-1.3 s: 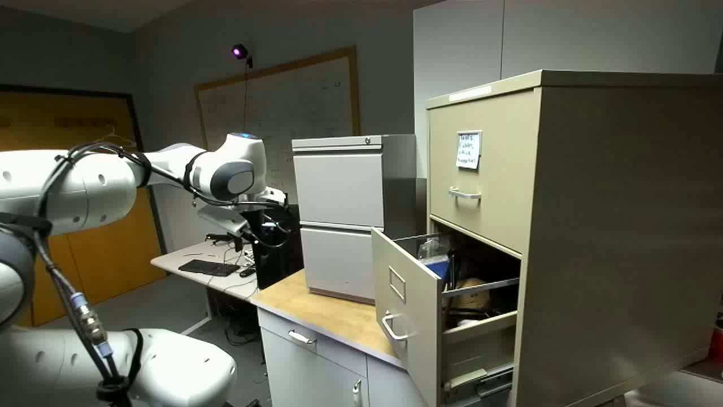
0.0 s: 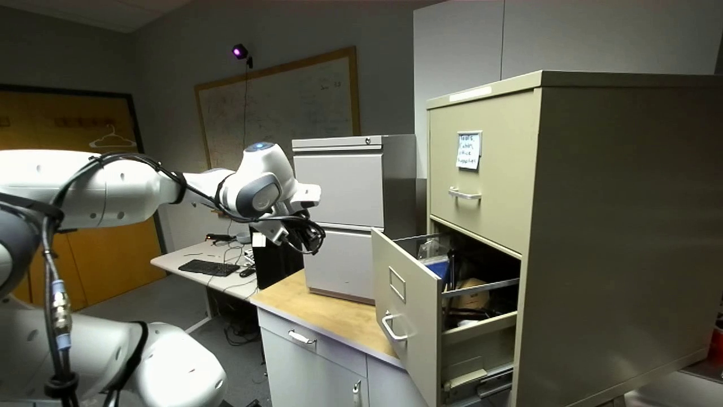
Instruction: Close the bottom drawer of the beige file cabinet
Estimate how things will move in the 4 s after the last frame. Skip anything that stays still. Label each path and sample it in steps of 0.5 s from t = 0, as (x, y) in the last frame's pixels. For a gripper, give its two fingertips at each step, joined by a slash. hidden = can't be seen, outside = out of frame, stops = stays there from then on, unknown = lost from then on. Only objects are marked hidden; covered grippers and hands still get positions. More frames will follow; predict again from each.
beige file cabinet drawer: (441, 313) (441, 313) (442, 313) (447, 312) (454, 309) (462, 307) (468, 304) stops
gripper: (315, 253)/(309, 249) (350, 261)/(350, 261) (374, 262)/(374, 262) (385, 259)/(385, 259) (397, 257)/(397, 256) (411, 254)/(411, 254) (419, 254)/(419, 254) (422, 250)/(422, 250) (424, 242)/(424, 241)

